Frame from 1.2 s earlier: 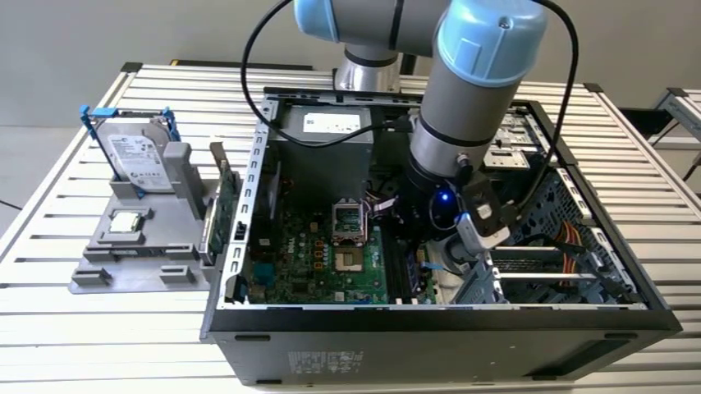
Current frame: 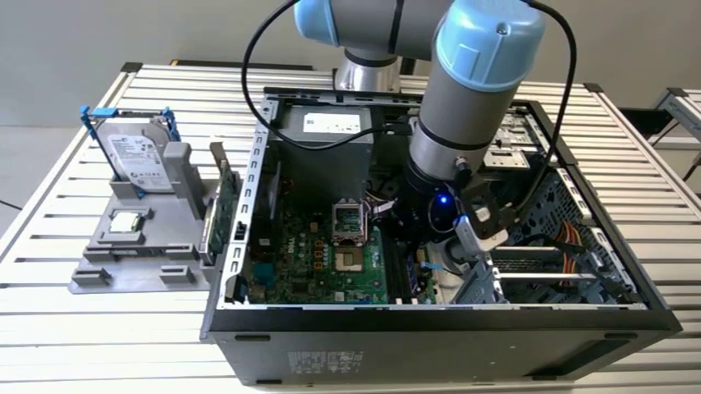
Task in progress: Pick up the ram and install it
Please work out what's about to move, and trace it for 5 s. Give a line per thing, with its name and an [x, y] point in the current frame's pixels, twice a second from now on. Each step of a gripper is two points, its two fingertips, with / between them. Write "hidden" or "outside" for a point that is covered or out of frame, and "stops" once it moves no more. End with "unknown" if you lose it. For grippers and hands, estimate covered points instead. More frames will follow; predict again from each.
gripper: [408, 253]/[408, 253] [408, 253]/[408, 253] [408, 253]/[408, 253] [439, 248]/[380, 247] [440, 247]/[381, 246] [444, 239]/[383, 237] [447, 232]/[385, 231] [414, 237]/[414, 237] stops

